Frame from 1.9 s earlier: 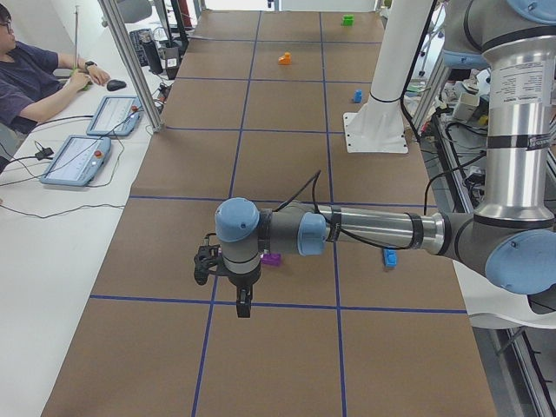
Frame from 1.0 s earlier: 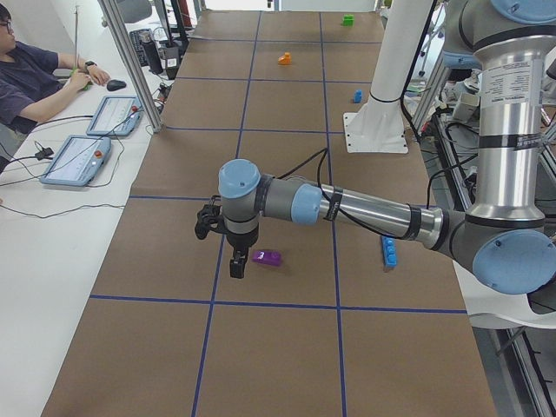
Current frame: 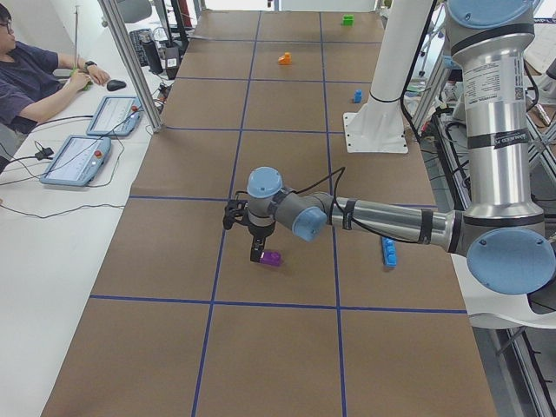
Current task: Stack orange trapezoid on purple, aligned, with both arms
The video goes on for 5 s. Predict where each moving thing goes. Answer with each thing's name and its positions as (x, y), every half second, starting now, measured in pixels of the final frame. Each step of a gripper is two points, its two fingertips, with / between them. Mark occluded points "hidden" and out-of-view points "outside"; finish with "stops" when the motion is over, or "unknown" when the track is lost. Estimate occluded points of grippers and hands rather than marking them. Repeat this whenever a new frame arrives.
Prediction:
purple trapezoid block: (267, 258) (267, 258) (267, 258) (263, 247) (257, 234) (252, 210) (248, 164) (244, 123) (249, 125) (255, 128) (257, 129)
robot's left gripper: (255, 260)/(262, 236) (264, 263)/(268, 240) (269, 268)/(273, 246) (269, 266)/(272, 252) (267, 254)/(269, 246) (250, 215)/(253, 207) (238, 154)/(241, 148) (245, 125)/(249, 120) (253, 124)/(257, 119) (258, 129)/(261, 125) (256, 129)/(262, 121)

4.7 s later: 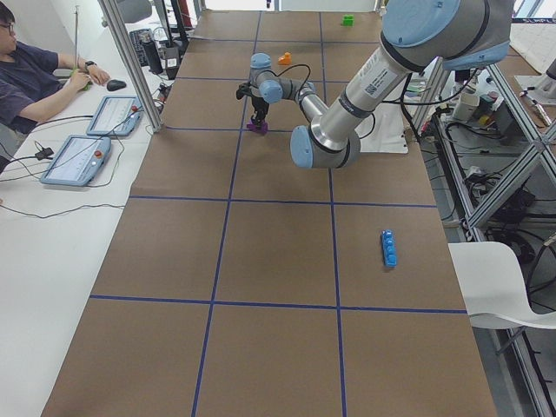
orange trapezoid block: (285, 59) (285, 59) (285, 59) (285, 59) (285, 59) (285, 59) (285, 59) (285, 59) (285, 59) (273, 64) (262, 71)
robot's left gripper: (258, 130)/(262, 125) (251, 128)/(259, 117) (235, 126)/(244, 114) (224, 119)/(232, 106) (220, 130)/(228, 115) (219, 133)/(228, 119) (219, 134)/(228, 119) (220, 134)/(229, 119) (220, 134)/(229, 120) (218, 145)/(228, 130) (207, 176)/(219, 160)
robot's right gripper: (269, 11)/(270, 6) (268, 11)/(269, 5) (266, 15)/(266, 10) (271, 37)/(272, 31) (280, 53)/(281, 45) (286, 61)/(286, 53) (286, 64)/(287, 57) (286, 65)/(286, 59) (286, 64)/(286, 61) (276, 62)/(277, 59) (263, 75)/(264, 72)

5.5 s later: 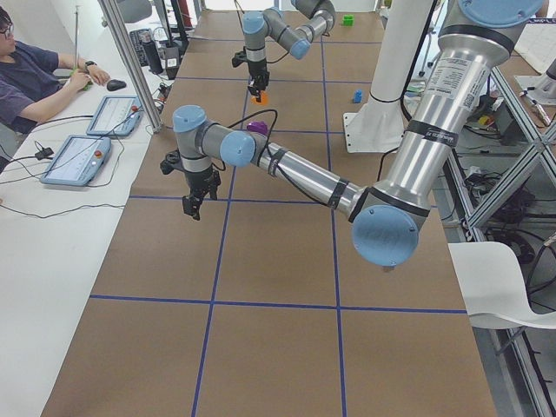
orange trapezoid block: (261, 98) (262, 108) (261, 112) (260, 115) (260, 116) (260, 118) (260, 120) stops
robot's left gripper: (198, 217)/(213, 199) (196, 226)/(213, 208) (196, 226)/(213, 208) (196, 226)/(213, 208) (196, 227)/(213, 208) (196, 228)/(213, 209) stops
robot's right gripper: (259, 102)/(263, 98) (262, 116)/(267, 112) (261, 119)/(265, 115) (260, 121)/(264, 117) (259, 122)/(263, 118) (259, 122)/(263, 119) (259, 124)/(263, 120) (260, 126)/(264, 122) (260, 126)/(264, 123) stops

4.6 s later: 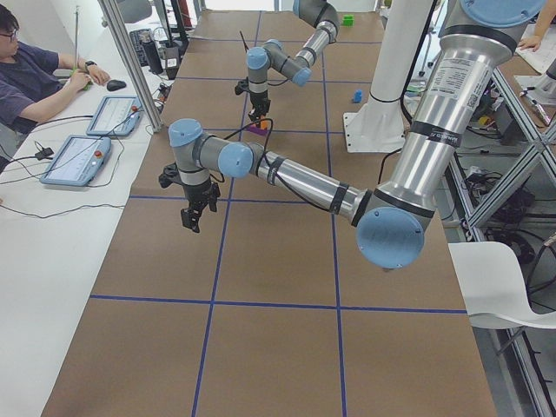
robot's left gripper: (197, 231)/(213, 212) (197, 232)/(213, 213) (195, 235)/(212, 216) (191, 259)/(211, 238) (208, 289)/(224, 262) (220, 304)/(235, 275) (219, 300)/(233, 271) (220, 299)/(233, 270) (219, 302)/(232, 273) (219, 303)/(232, 274) (222, 306)/(235, 276)
robot's right gripper: (259, 129)/(263, 125) (257, 130)/(265, 122) (250, 115)/(261, 106) (242, 81)/(249, 71) (243, 48)/(246, 39) (257, 20)/(257, 12) (267, 12)/(267, 5) (274, 9)/(274, 2) stops

